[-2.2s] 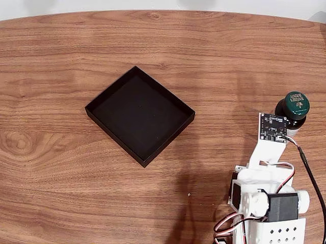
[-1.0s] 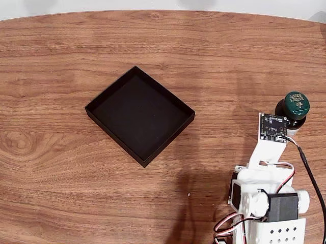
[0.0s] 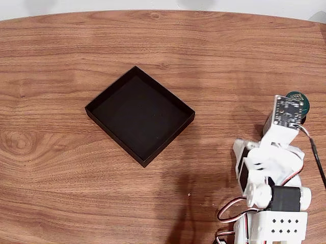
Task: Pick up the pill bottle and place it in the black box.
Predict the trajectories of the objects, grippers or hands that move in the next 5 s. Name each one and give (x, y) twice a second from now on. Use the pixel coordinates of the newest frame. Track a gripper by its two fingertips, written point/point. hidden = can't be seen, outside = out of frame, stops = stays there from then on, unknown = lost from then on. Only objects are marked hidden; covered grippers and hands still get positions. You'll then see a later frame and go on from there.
pill bottle with green cap: (286, 120) (286, 120) (286, 120) (286, 120) (286, 120) (285, 119) (285, 119) (284, 118) (281, 115) (281, 114) (280, 112)
gripper: (316, 29)/(301, 26) outside/(305, 22) outside/(315, 26) outside/(323, 30) outside/(308, 24) outside/(308, 26) outside/(320, 30) outside/(308, 28) outside/(303, 25) outside/(308, 17) outside/(312, 16)

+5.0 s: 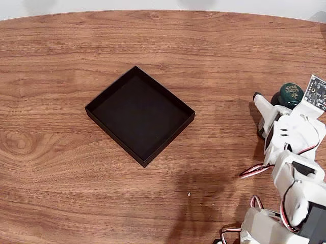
pill bottle with green cap: (280, 112) (278, 108) (277, 106) (276, 105) (275, 103) (273, 102) (272, 100) (272, 96) (269, 92) (268, 86) (265, 86)
gripper: outside/(312, 16) outside/(315, 25) outside/(320, 34) outside/(301, 28) outside/(289, 26) outside/(287, 20) outside/(294, 15) outside/(306, 21) outside/(303, 20) outside/(309, 22) outside/(307, 21)

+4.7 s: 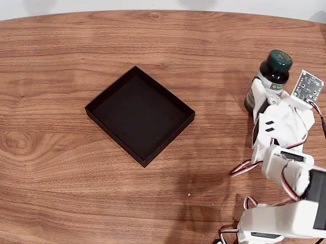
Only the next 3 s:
pill bottle with green cap: (268, 83) (264, 88) (264, 88) (263, 84) (257, 67) (254, 55) (255, 52)
gripper: outside/(308, 21) outside/(295, 17) outside/(281, 18) (323, 37)/(276, 17) (322, 32)/(295, 20) (320, 35)/(299, 26) (323, 6)/outside

